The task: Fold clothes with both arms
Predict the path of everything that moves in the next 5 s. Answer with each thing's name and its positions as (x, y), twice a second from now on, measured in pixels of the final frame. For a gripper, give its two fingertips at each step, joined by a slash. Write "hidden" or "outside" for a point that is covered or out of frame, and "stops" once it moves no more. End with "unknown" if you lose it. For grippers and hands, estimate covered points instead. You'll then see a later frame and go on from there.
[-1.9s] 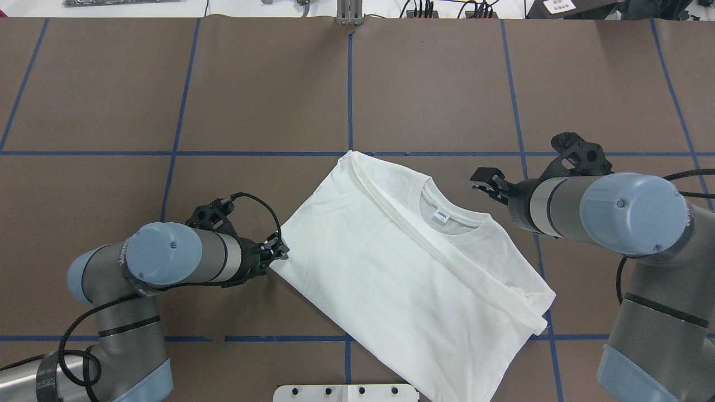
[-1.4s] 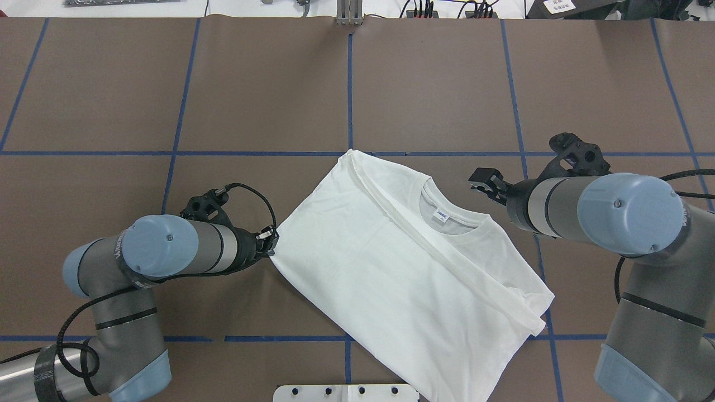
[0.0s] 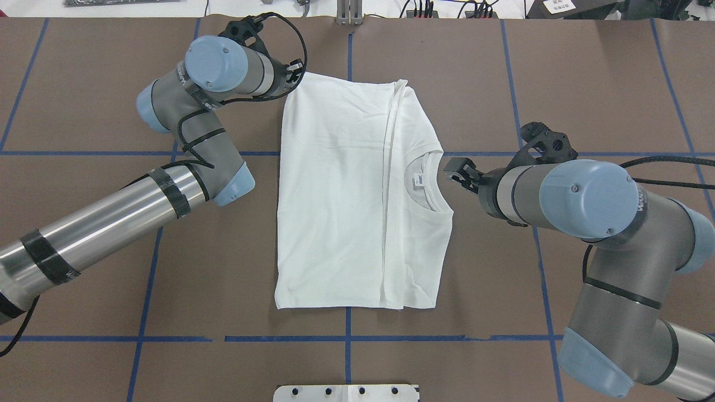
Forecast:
robot's left gripper: (294, 82)/(295, 81) (261, 92)/(290, 76) (234, 105)/(267, 87) (226, 109)/(259, 92) stops
robot's right gripper: (450, 177)/(486, 205) (410, 205)/(449, 227) (378, 255)/(423, 258) (381, 288)/(425, 280) (379, 296)/(421, 286) (412, 287)/(453, 274) (444, 281)/(487, 267) (408, 275)/(453, 283) (388, 265)/(422, 293) (397, 263)/(423, 294) (407, 275)/(432, 305)

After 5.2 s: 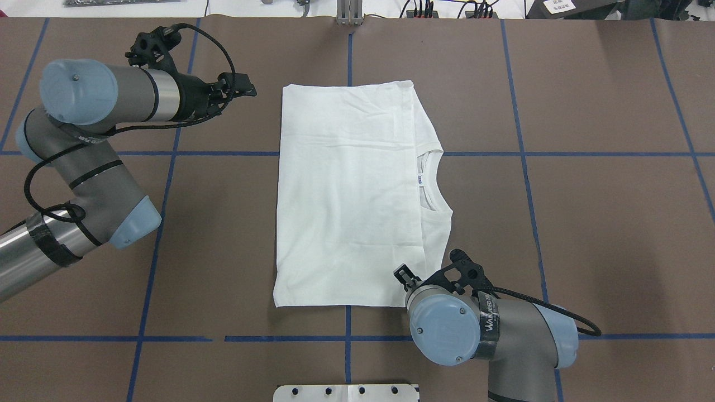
white T-shirt: (356, 195) (356, 195) (356, 195) (358, 196) (362, 199) (363, 201) (363, 201) (364, 209) (366, 219) (368, 230) (366, 218)
robot's left gripper: (223, 108)/(255, 91) (222, 107)/(254, 89) (222, 105)/(255, 88) (230, 114)/(261, 94) (272, 212)/(302, 188) (278, 293)/(307, 268) (284, 309)/(311, 287) (289, 308)/(306, 295) (300, 301)/(300, 301) (297, 324)/(298, 324) (303, 274)/(304, 274)
robot's right gripper: (408, 278)/(433, 307) (412, 280)/(431, 303) (419, 289)/(421, 291) (421, 287)/(423, 290) (432, 288)/(434, 291) (434, 288)/(436, 291) (434, 289)/(436, 291) (433, 289)/(435, 292) (433, 291)/(435, 293) (444, 316)/(446, 318) (444, 265)/(446, 268)

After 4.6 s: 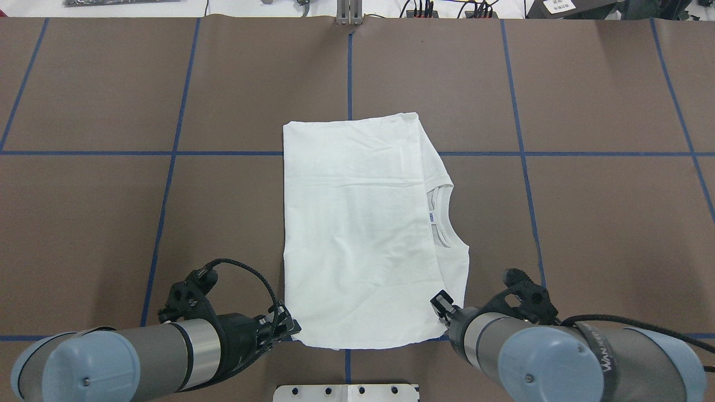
white T-shirt: (369, 233) (366, 212) (365, 195) (365, 184) (359, 174) stops
robot's left gripper: (298, 323)/(298, 322) (304, 248)/(305, 247) (295, 177)/(296, 176) (295, 152)/(295, 152) (281, 120)/(283, 119) (241, 90)/(270, 71) (213, 88)/(248, 78) (121, 83)/(157, 87) outside/(26, 78) outside outside
robot's right gripper: (447, 309)/(450, 312) (438, 241)/(440, 244) (429, 175)/(431, 177) (416, 140)/(418, 142) (411, 107)/(419, 115) (444, 57)/(475, 79) (498, 70)/(534, 88) (615, 85)/(655, 95) outside outside outside

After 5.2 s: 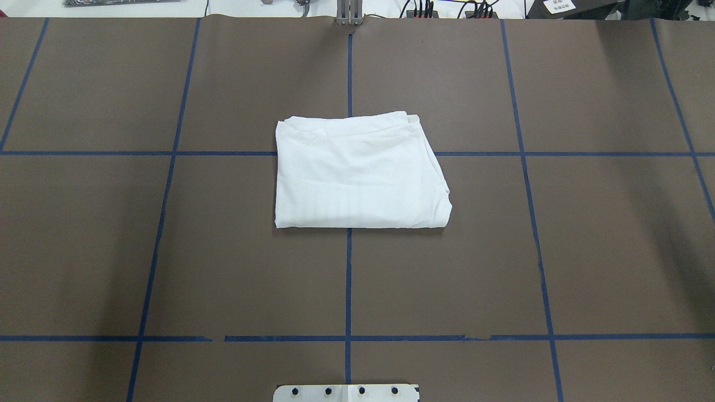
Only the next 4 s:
robot's right gripper: outside (714, 136)/outside (708, 139)/outside outside outside outside outside outside outside

